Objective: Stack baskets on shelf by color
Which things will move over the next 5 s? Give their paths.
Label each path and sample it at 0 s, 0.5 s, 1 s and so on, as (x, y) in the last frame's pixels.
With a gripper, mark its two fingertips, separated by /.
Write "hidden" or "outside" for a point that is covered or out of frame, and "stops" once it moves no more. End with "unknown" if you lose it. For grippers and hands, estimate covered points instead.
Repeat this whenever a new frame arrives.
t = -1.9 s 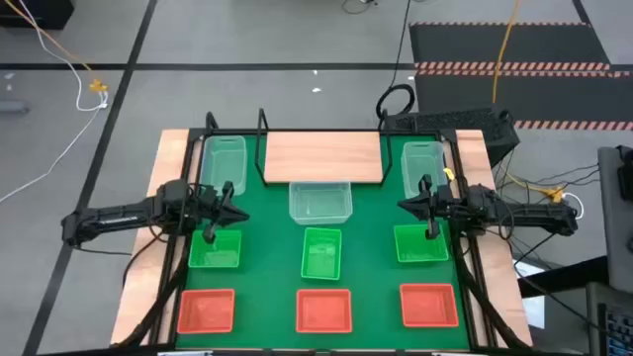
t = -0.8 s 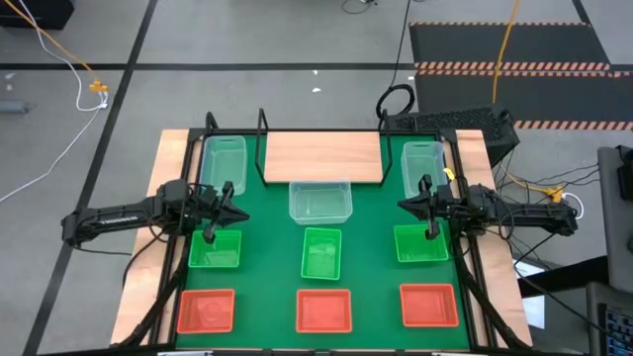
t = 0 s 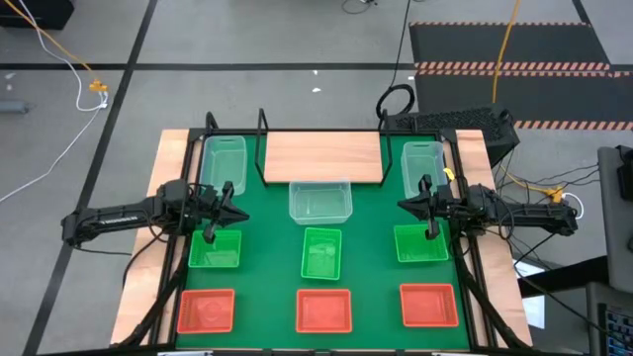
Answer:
clear plastic basket: (423, 170) (423, 170) (423, 170) (423, 170) (423, 170) (423, 170) (423, 170) (423, 170) (425, 170) (425, 170) (424, 153)
robot's left gripper: (249, 218)/(249, 220) (249, 218)/(249, 220) (249, 218)/(249, 220) (249, 218)/(249, 220) (249, 218)/(249, 220) (249, 215)/(248, 216) (235, 207)/(235, 209) (248, 187)/(248, 189) (280, 172)/(280, 174) (284, 142)/(287, 149) (278, 124)/(284, 136)
robot's right gripper: (397, 206)/(397, 206) (400, 202)/(400, 202) (392, 189)/(393, 187) (399, 185)/(404, 174) (420, 202)/(424, 192) (420, 200)/(425, 190) (417, 188)/(422, 178) (430, 193)/(436, 183) (417, 191)/(421, 181) (419, 200)/(423, 190) (421, 193)/(422, 191)

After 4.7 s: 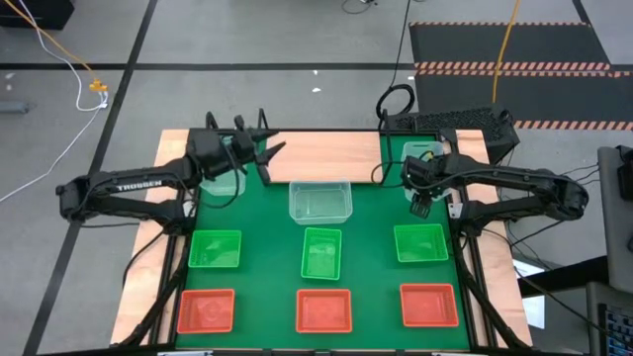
clear plastic basket: (424, 170) (424, 142) (424, 115) (423, 87) (420, 112) (429, 146) (427, 153) (408, 120) (372, 124) (353, 146) (348, 157)
robot's left gripper: (281, 130)/(286, 142) (276, 119)/(282, 130) (273, 114)/(280, 126) (272, 113)/(280, 124) (290, 137)/(294, 149) (304, 146)/(308, 159) (305, 144)/(309, 158) (346, 158)/(348, 172) (357, 180)/(355, 191) (338, 165)/(339, 177) (342, 170)/(339, 184)
robot's right gripper: (418, 198)/(422, 189) (421, 192)/(421, 192) (440, 152)/(440, 152) (406, 123)/(406, 123) (402, 151)/(402, 151) (417, 176)/(417, 176) (416, 181)/(416, 181) (394, 146)/(394, 146) (359, 151)/(359, 151) (359, 174)/(359, 174) (354, 188)/(354, 188)

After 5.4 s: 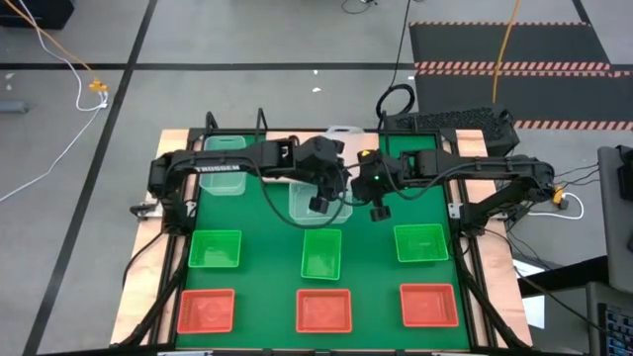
clear plastic basket: (345, 160) (342, 163) (340, 153) (322, 146) (303, 138) (288, 133) (285, 143) (284, 148) stops
robot's left gripper: (351, 175)/(348, 188) (347, 177)/(342, 190) (342, 188)/(341, 191) (316, 188)/(316, 188) (298, 169)/(297, 170) (285, 167)/(285, 167) (277, 170)/(276, 170) (280, 165)/(275, 171) (291, 147)/(291, 156) (305, 146)/(309, 155) (305, 152)/(308, 158)
robot's right gripper: (354, 190)/(354, 190) (353, 192)/(353, 192) (354, 190)/(354, 190) (358, 203)/(357, 200) (360, 206)/(359, 194) (362, 210)/(361, 200) (362, 208)/(361, 198) (362, 207)/(361, 197) (361, 200)/(361, 190) (369, 162)/(372, 153) (376, 141)/(381, 133)

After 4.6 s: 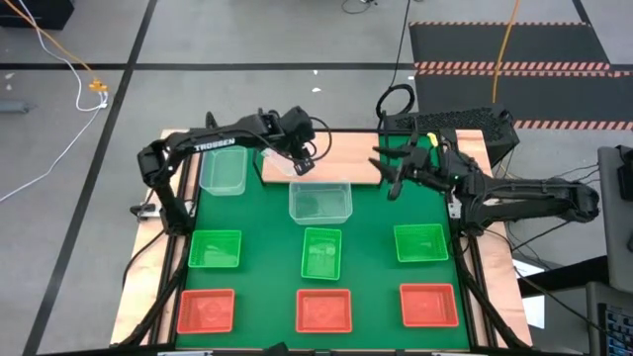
robot's left gripper: (304, 146)/(308, 155) (305, 154)/(307, 159) (301, 166)/(301, 167) (288, 170)/(288, 171) (287, 167)/(286, 173) (296, 169)/(296, 179) (296, 165)/(297, 174) (260, 147)/(264, 159) (232, 165)/(236, 176) (226, 177)/(230, 187) (228, 176)/(231, 187)
robot's right gripper: (371, 156)/(375, 147) (376, 141)/(381, 133) (376, 143)/(380, 135) stops

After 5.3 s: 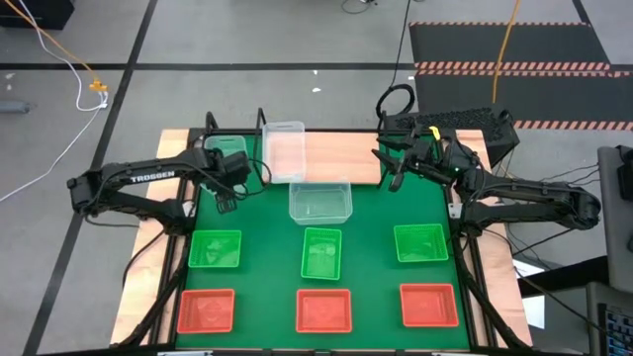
clear plastic basket: (224, 165) (224, 165) (225, 165) (224, 166) (206, 152) (223, 121) (268, 107) (289, 121) (283, 133) (280, 142) (279, 148)
robot's left gripper: (228, 183)/(231, 194) (227, 179)/(230, 190) (229, 179)/(232, 190) (236, 187)/(236, 189) (227, 182)/(227, 182) (235, 142)/(235, 142) (285, 141)/(285, 141) (300, 154)/(300, 154) (294, 158)/(294, 158) (292, 167)/(292, 168) (293, 167)/(294, 168)

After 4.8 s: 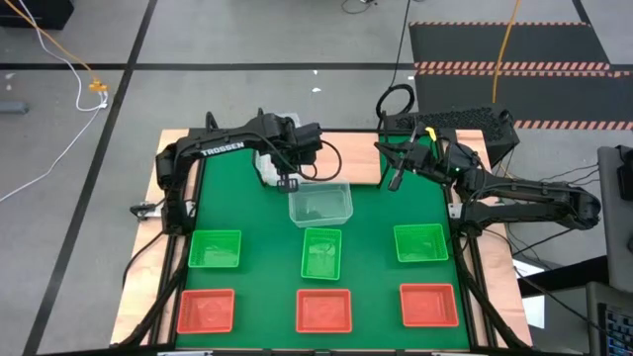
robot's left gripper: (291, 169)/(291, 169) (293, 164)/(293, 171) (287, 168)/(286, 180) (283, 174)/(281, 184) (285, 172)/(284, 176) (285, 170)/(284, 172) (285, 170)/(285, 172) (283, 165)/(284, 170) (283, 168)/(281, 179) (305, 198)/(302, 203) (360, 180)/(363, 185)
robot's right gripper: (377, 142)/(377, 142) (377, 142)/(377, 142) (376, 143)/(376, 143) (376, 142)/(376, 142) (376, 142)/(376, 142) (376, 142)/(376, 142) (376, 142)/(376, 142) (376, 142)/(376, 142) (377, 142)/(377, 142) (377, 142)/(377, 142) (387, 134)/(387, 134)

